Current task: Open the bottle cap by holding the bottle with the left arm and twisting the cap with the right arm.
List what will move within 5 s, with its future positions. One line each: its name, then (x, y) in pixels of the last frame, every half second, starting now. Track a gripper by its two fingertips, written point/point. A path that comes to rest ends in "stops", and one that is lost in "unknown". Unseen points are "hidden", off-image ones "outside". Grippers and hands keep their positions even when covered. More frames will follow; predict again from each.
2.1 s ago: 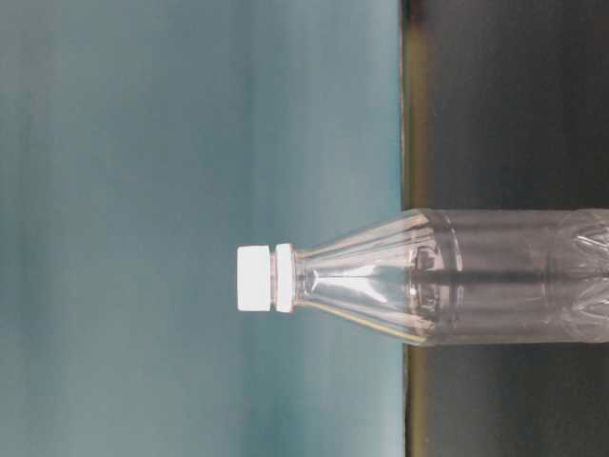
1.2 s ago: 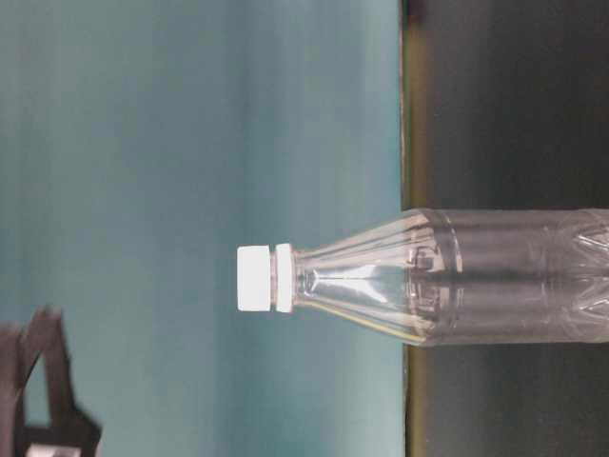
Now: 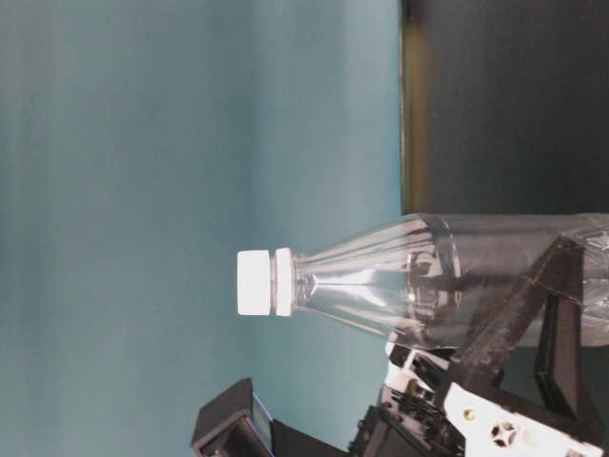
left gripper: outside outside (115, 159)/(133, 140) (150, 260)/(192, 198) (223, 309)/(252, 218) (259, 312)/(278, 242) (266, 300)/(282, 247) (270, 287)/(272, 273) (276, 256)/(265, 288) (244, 276)/(247, 276) (212, 296)/(229, 263)
right gripper: (569, 238)/(521, 271) (585, 240)/(528, 264) (598, 242)/(533, 259) (599, 241)/(533, 260) (600, 241)/(534, 260) (602, 243)/(535, 262) (601, 242)/(535, 260) (603, 246)/(537, 264) (604, 246)/(537, 264) stops

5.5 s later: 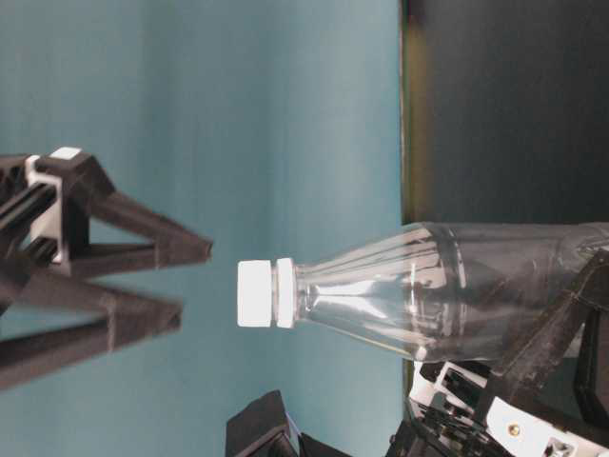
clear plastic bottle: (457, 291) (457, 291) (457, 291) (457, 291) (457, 291) (457, 291) (457, 291) (457, 291) (457, 291) (457, 295) (457, 322)
white bottle cap: (254, 293) (254, 293) (254, 293) (254, 293) (254, 291) (254, 291) (254, 291) (254, 291) (254, 291) (254, 296) (254, 324)
left gripper: (180, 316)/(211, 250) (208, 318)/(232, 256) (236, 319)/(253, 261) (263, 321)/(274, 267) (264, 308)/(267, 275) (266, 288)/(264, 291) (269, 274)/(262, 305) (271, 273)/(265, 312) (253, 262)/(250, 305) (169, 200)/(182, 231) (139, 91)/(160, 114)
right gripper: (606, 252)/(539, 268) (606, 252)/(539, 268) (606, 252)/(539, 268) (606, 252)/(539, 268) (606, 252)/(539, 268) (606, 252)/(539, 268) (606, 251)/(539, 268) (606, 251)/(539, 268) (607, 251)/(539, 268) (607, 258)/(541, 274) (607, 292)/(546, 300)

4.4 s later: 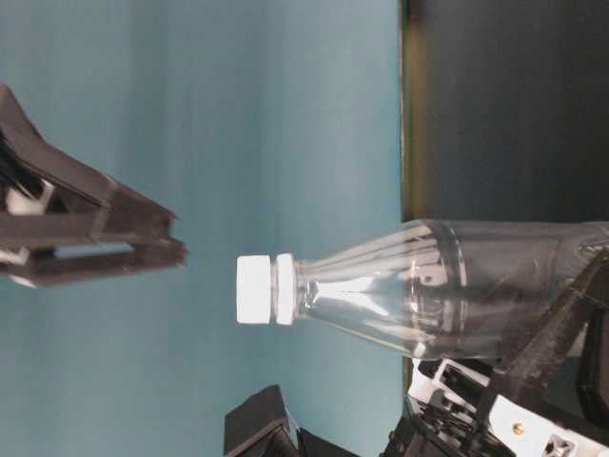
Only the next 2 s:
clear plastic bottle: (457, 289) (457, 320) (457, 328) (456, 325) (455, 321)
white bottle cap: (254, 289) (254, 323) (254, 331) (253, 326) (253, 320)
left gripper: (175, 222)/(186, 253) (146, 111)/(169, 140) (113, 12)/(122, 8) outside outside
right gripper: (607, 250)/(540, 268) (607, 289)/(546, 298) (607, 303)/(546, 309) (607, 298)/(542, 304) (607, 294)/(538, 299)

